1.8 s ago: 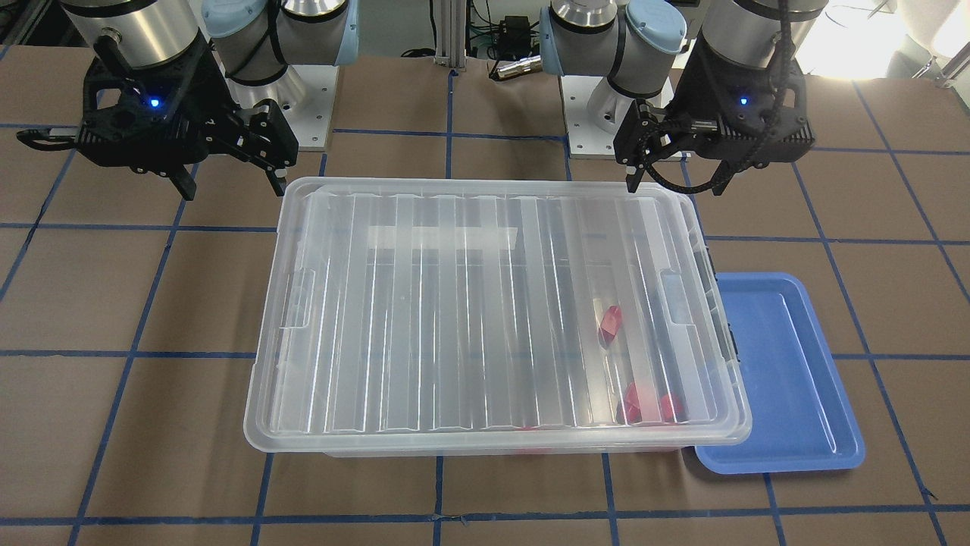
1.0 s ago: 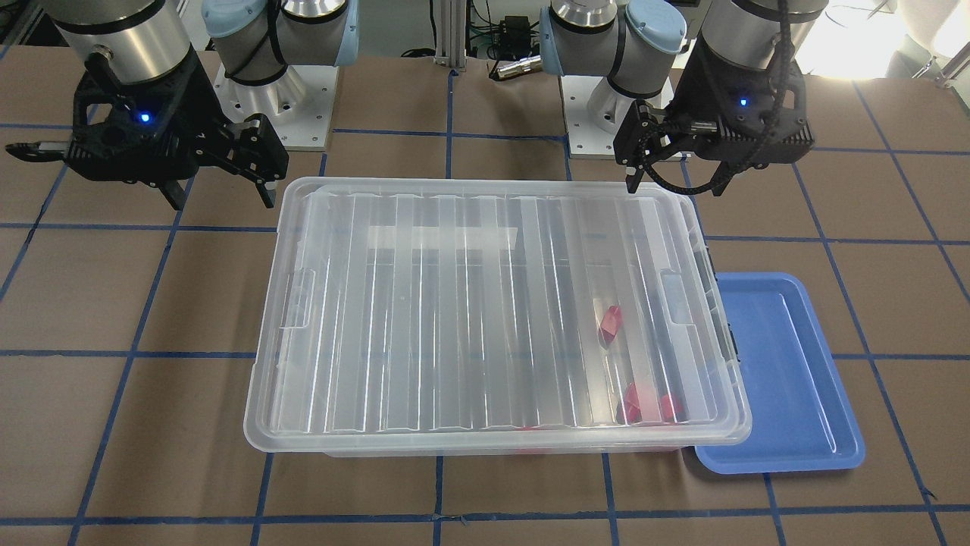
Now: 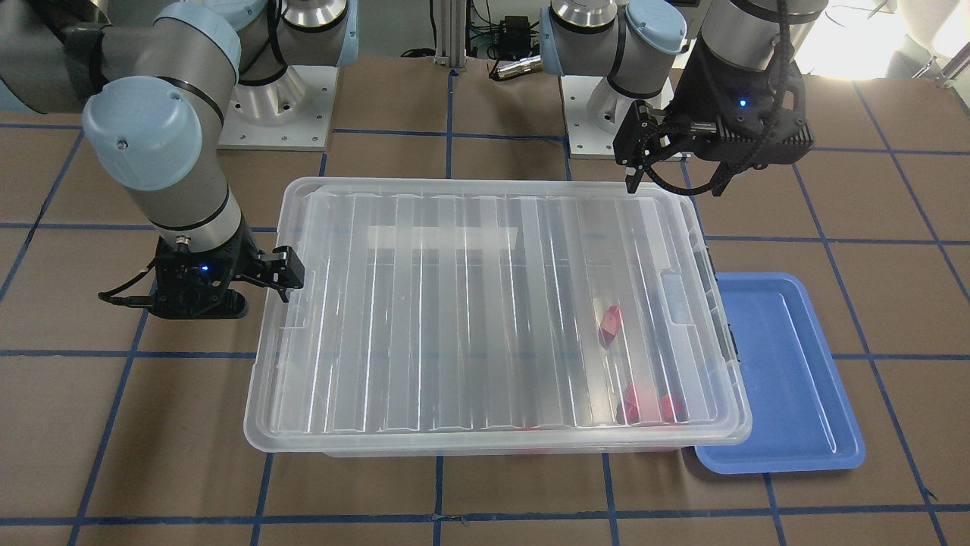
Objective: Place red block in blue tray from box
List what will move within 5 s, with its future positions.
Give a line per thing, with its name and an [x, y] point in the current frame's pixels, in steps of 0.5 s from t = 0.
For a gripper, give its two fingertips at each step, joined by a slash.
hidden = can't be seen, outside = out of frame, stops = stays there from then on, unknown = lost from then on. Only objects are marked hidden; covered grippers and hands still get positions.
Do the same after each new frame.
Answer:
clear plastic box lid: [494, 311] [447, 312] [400, 312] [367, 312] [347, 311] [338, 311] stops
robot's left gripper: [709, 192]/[632, 190] [708, 192]/[631, 190] [708, 192]/[632, 189] [708, 192]/[632, 189] [708, 192]/[632, 189] [699, 207]/[625, 204] [676, 266]/[609, 254] [669, 283]/[610, 274] [653, 298]/[598, 295] [645, 303]/[592, 301] [641, 310]/[590, 306]
robot's right gripper: [284, 294]/[215, 295] [255, 301]/[183, 300] [194, 303]/[119, 298] [153, 302]/[76, 294] [139, 300]/[61, 292] [124, 295]/[44, 286] [172, 260]/[91, 257] [222, 204]/[140, 200] stops

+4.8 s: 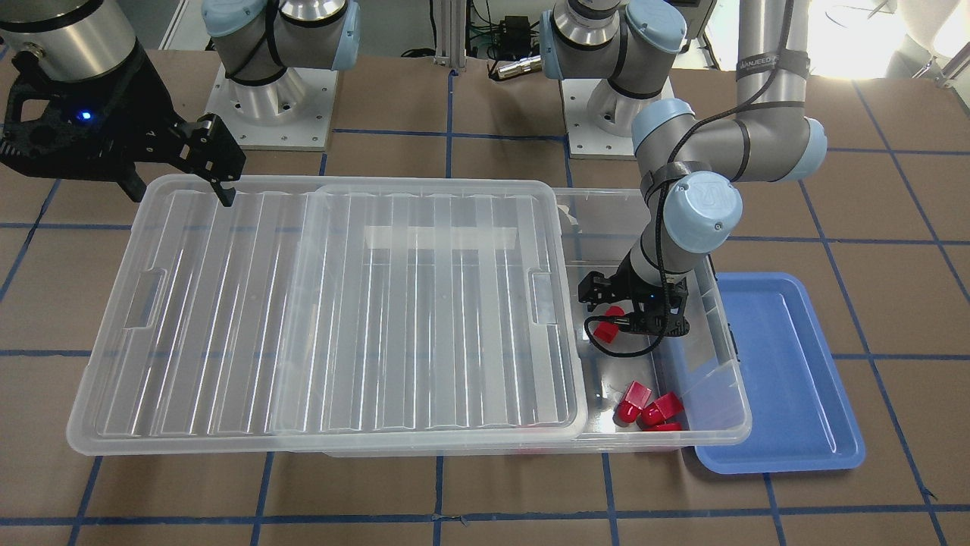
clear plastic box lid: [336, 311] [336, 311] [336, 311] [336, 311] [336, 311] [336, 311] [336, 311] [336, 311] [350, 311] [376, 311] [422, 311]
red block: [609, 323] [609, 323] [610, 323] [618, 327] [629, 328] [707, 308] [808, 313] [798, 343] [781, 355] [768, 352] [762, 350]
robot's left gripper: [643, 310]/[592, 307] [637, 310]/[587, 306] [632, 314]/[588, 310] [621, 319]/[601, 317] [635, 317]/[616, 315] [689, 279]/[666, 278] [810, 294]/[788, 294] [804, 339]/[785, 338] [779, 341]/[760, 340] [794, 337]/[747, 334] [819, 304]/[759, 298]
robot's right gripper: [227, 200]/[145, 196] [227, 201]/[145, 196] [228, 200]/[146, 196] [227, 200]/[145, 196] [228, 199]/[146, 196] [226, 201]/[144, 197] [108, 207]/[21, 206] [58, 228]/outside [91, 274]/[21, 275] [138, 285]/[69, 287] [196, 295]/[129, 294]

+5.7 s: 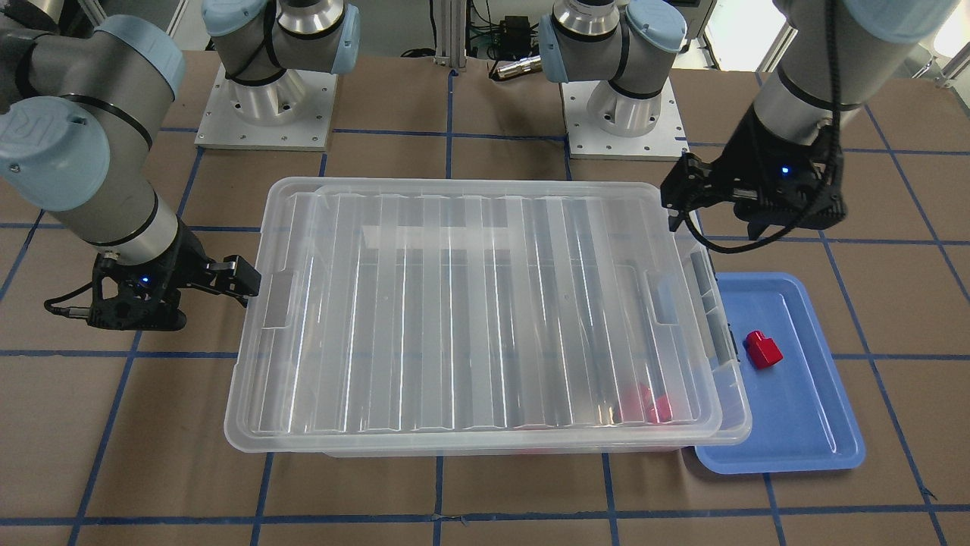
robot's left gripper: [745, 235]/[673, 228] [692, 207]/[618, 199] [699, 194]/[625, 187] stops
robot's right gripper: [246, 300]/[180, 299] [248, 305]/[179, 305] [242, 261]/[161, 260] [276, 218]/[192, 217] stops

